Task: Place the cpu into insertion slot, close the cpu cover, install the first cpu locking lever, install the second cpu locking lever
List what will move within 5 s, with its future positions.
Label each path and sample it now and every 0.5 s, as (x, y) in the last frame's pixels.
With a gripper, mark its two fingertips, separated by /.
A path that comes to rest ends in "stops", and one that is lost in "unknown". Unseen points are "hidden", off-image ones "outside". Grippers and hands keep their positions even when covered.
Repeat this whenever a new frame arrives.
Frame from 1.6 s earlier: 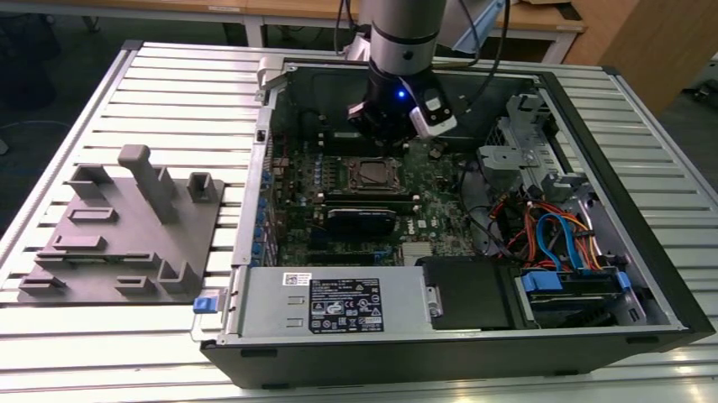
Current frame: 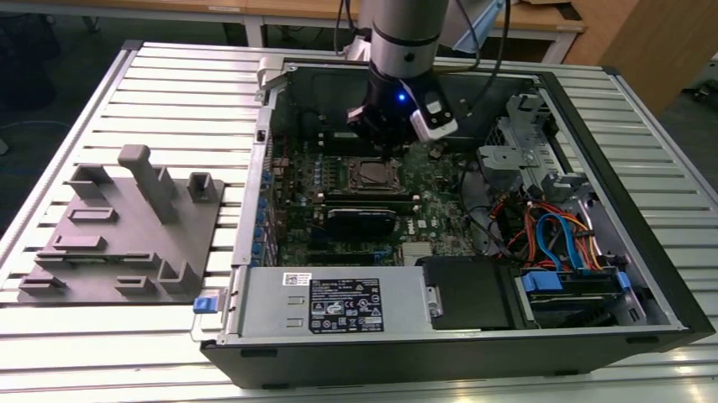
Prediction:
gripper: (384, 167)/(384, 167) (384, 169)/(384, 169) (384, 170)/(384, 170) (385, 168)/(384, 168) (384, 168)/(384, 168) (384, 168)/(384, 168) (384, 168)/(384, 168) (385, 170)/(385, 170) (385, 174)/(385, 174) (386, 179)/(386, 179) (385, 181)/(385, 181)

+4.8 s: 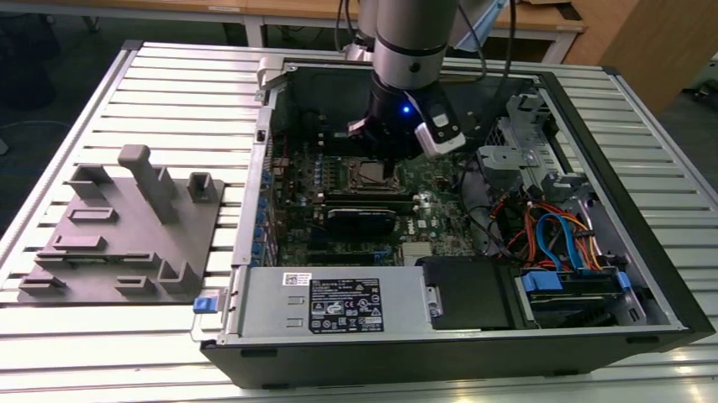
metal cpu locking lever: (390, 176) (388, 176) (386, 177) (383, 178) (381, 179) (378, 180) (375, 182) (373, 183) stops
gripper: (386, 181)/(386, 181) (383, 181)/(382, 181) (383, 185)/(383, 185) (379, 186)/(379, 186) (372, 187)/(372, 187) (368, 189)/(367, 189) (360, 191)/(359, 191) (356, 193)/(356, 193) (354, 195)/(354, 195) stops

